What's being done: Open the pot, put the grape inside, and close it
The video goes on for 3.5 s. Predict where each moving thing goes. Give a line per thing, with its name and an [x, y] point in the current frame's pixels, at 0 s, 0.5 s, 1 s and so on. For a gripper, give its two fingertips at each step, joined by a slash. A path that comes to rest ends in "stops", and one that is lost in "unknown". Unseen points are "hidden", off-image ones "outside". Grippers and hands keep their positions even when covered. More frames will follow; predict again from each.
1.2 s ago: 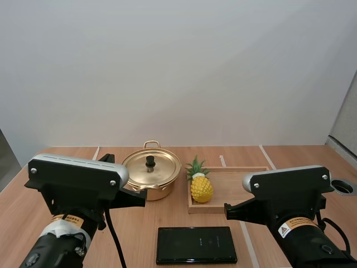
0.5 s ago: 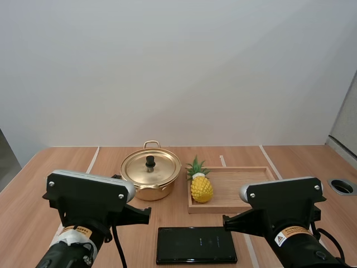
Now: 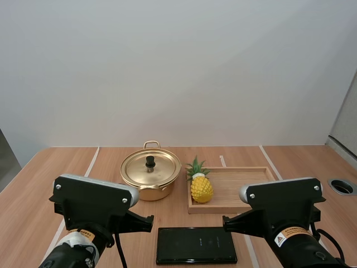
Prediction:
robot's left gripper: [122, 189]/[122, 189] [122, 189]/[122, 189] [122, 189]/[122, 189] [122, 190]/[122, 190] [122, 190]/[122, 190] [116, 191]/[116, 191] [111, 191]/[111, 191] [111, 191]/[111, 191]

